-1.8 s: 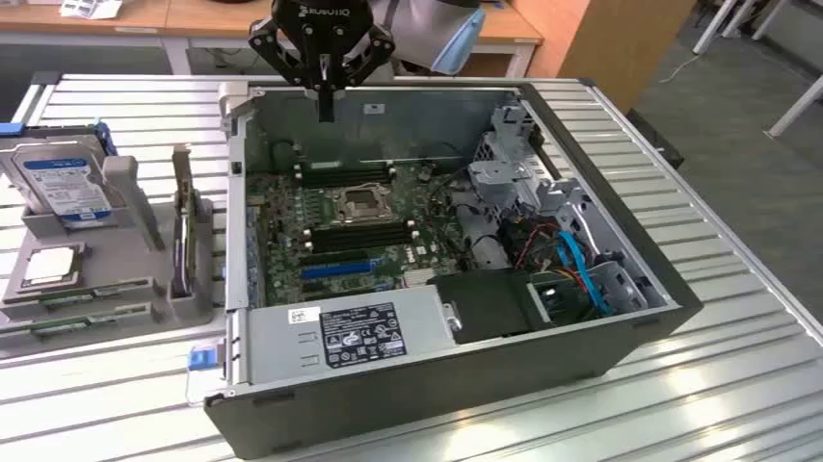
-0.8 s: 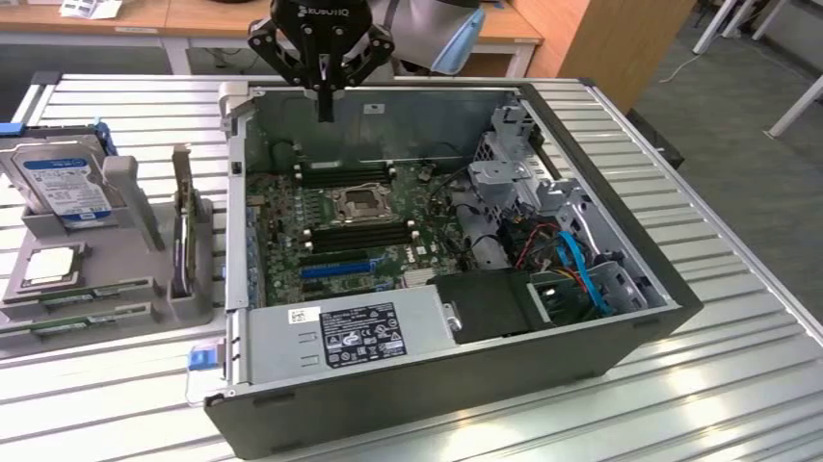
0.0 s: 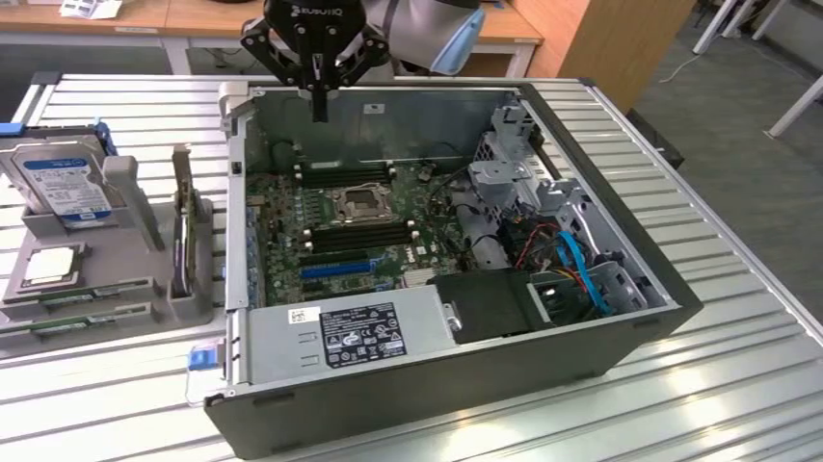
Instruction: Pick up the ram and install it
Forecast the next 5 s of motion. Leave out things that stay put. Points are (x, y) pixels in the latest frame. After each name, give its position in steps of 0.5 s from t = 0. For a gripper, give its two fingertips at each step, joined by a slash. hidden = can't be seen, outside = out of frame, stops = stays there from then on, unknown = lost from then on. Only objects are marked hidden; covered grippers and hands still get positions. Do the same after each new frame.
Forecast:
gripper: (321, 118)/(320, 118) (311, 119)/(311, 119) (302, 119)/(302, 119) (295, 120)/(294, 120) (284, 120)/(283, 120) (273, 121)/(273, 121) (264, 121)/(264, 121) (254, 122)/(254, 122) (239, 123)/(238, 123) (219, 124)/(219, 124) (201, 125)/(201, 125)

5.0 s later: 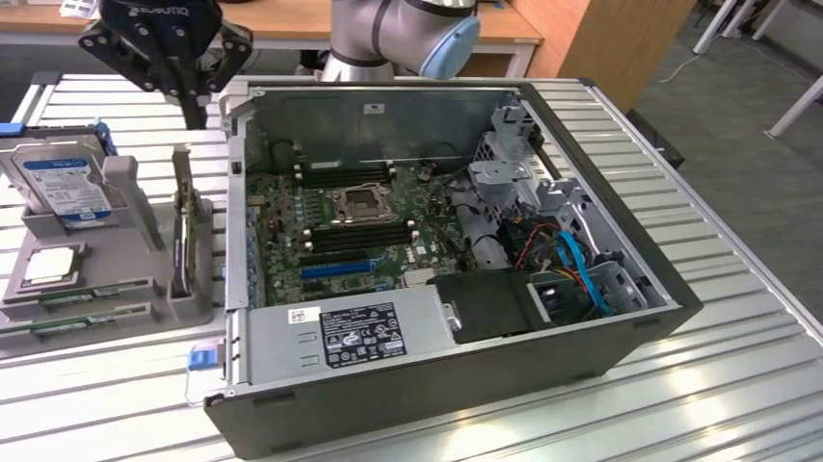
gripper: (201, 125)/(201, 125) (183, 126)/(182, 126) (163, 128)/(162, 128) (142, 129)/(142, 129) (114, 131)/(114, 131) (86, 132)/(85, 132) (63, 133)/(63, 133) (51, 134)/(51, 134) (44, 134)/(44, 134) stops

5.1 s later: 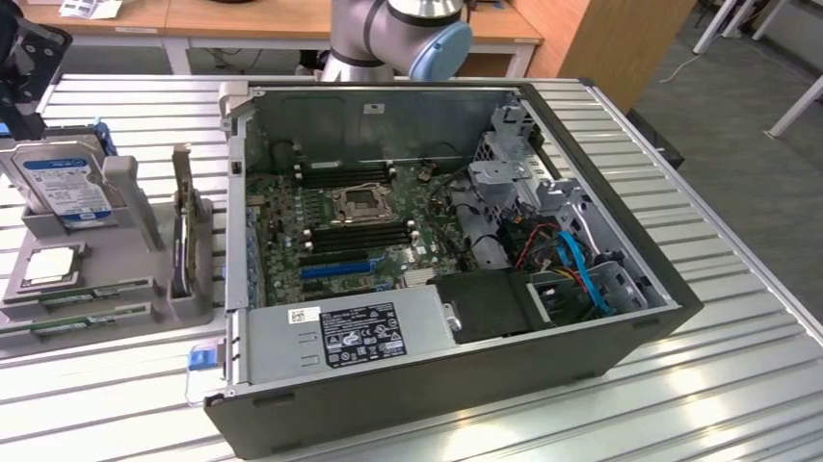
gripper: (39, 134)/(39, 134) (37, 139)/(37, 139) (33, 147)/(33, 147) (31, 153)/(30, 153) (28, 159)/(28, 159) stops

